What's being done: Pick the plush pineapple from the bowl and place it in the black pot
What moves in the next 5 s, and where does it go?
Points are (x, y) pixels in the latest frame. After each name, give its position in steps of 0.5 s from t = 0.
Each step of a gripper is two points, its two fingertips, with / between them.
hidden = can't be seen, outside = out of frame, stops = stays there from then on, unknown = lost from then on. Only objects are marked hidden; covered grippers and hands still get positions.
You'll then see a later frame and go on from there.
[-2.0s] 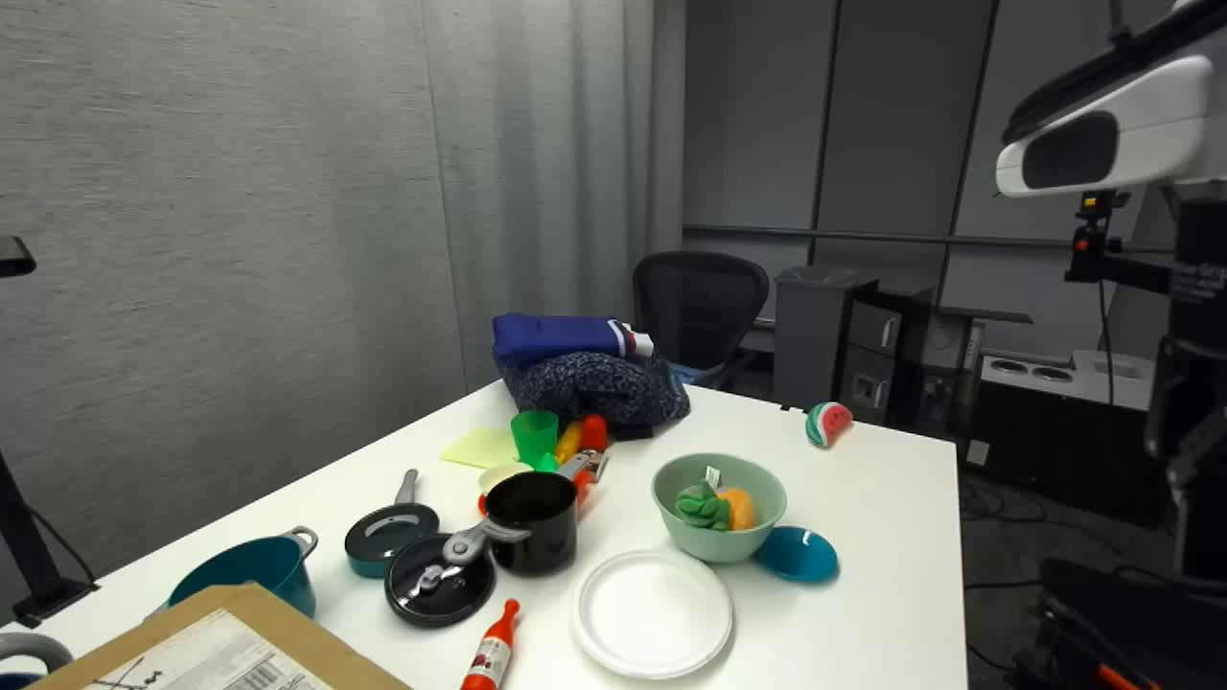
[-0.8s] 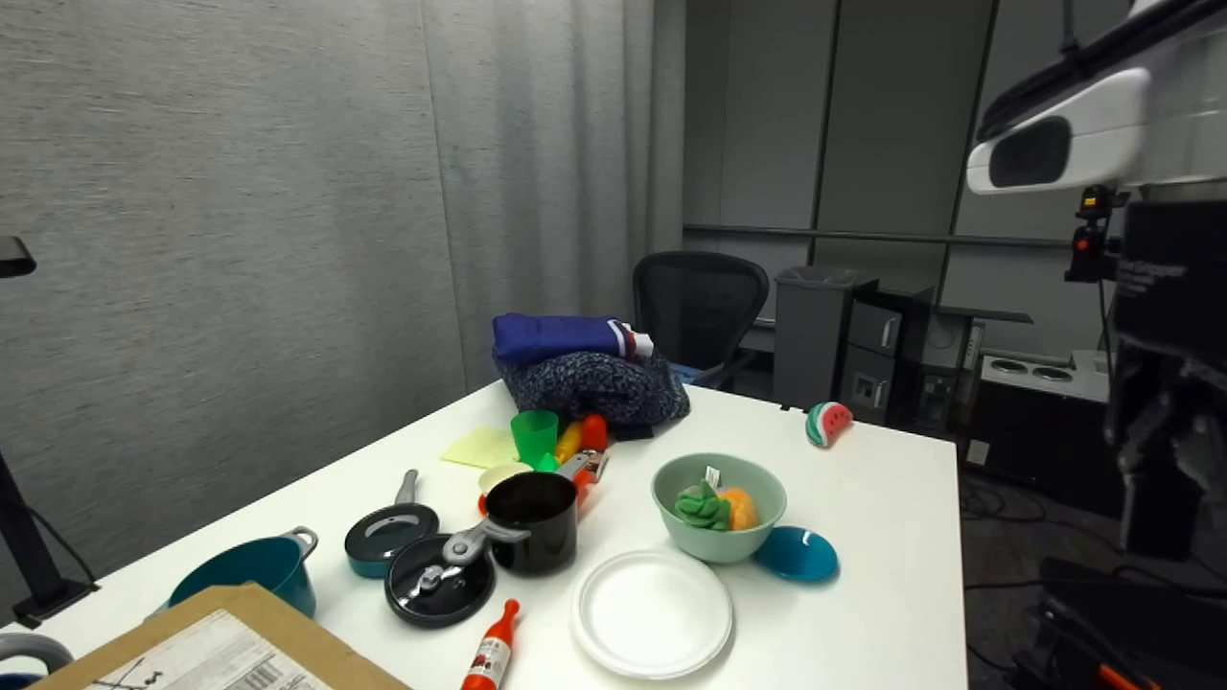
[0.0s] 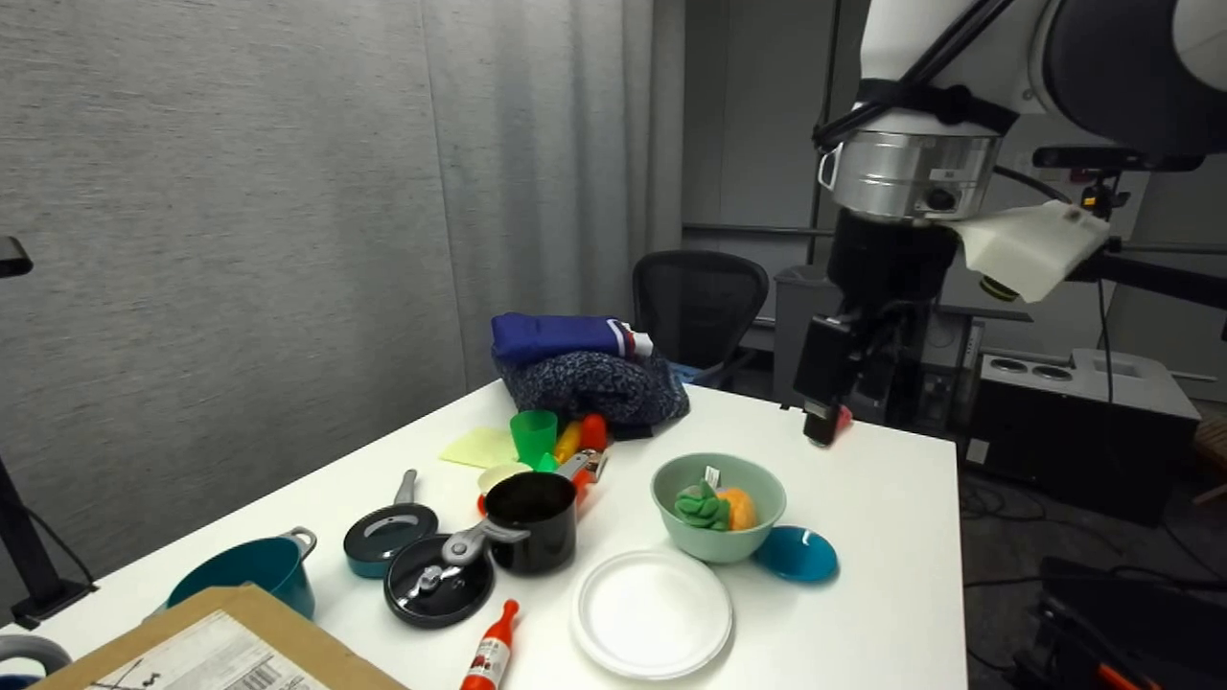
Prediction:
gripper: (868, 392)/(819, 432) (868, 398)/(818, 439) (843, 409)/(778, 435) (853, 396)/(793, 415) (838, 426)/(772, 431) (821, 439)/(754, 440) (814, 453)/(745, 450) (759, 501)/(687, 483) (753, 474)/(688, 452) (748, 494)/(684, 464) (744, 523)/(680, 490)

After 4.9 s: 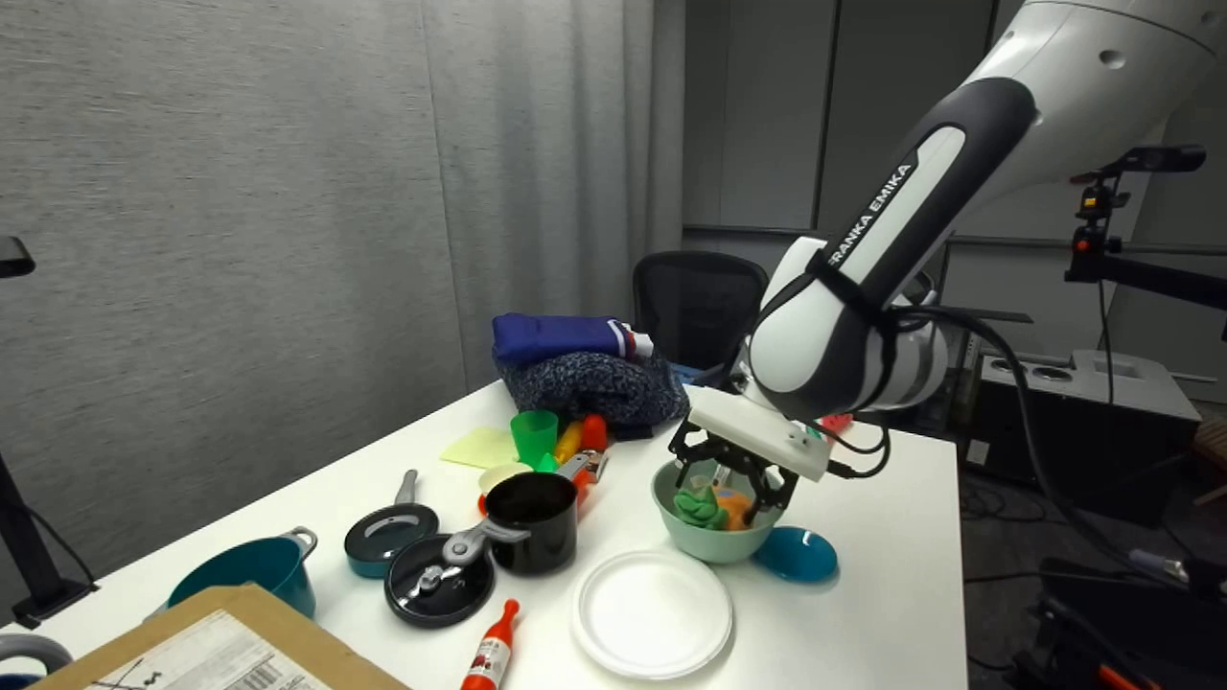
plush pineapple: (715, 508) (697, 510) (685, 488) (664, 458) (636, 422) (613, 411) (594, 431) (558, 454) (531, 482) (518, 496) (520, 502)
gripper: (745, 517)/(682, 484) (724, 547)/(673, 521) (699, 511)/(681, 502) (685, 452)/(672, 446) (635, 403)/(622, 396) (635, 407)/(622, 400) (611, 436)/(598, 429) (572, 452)/(559, 445) (543, 487)/(529, 481) (541, 486)/(496, 465) (527, 407)/(467, 372)

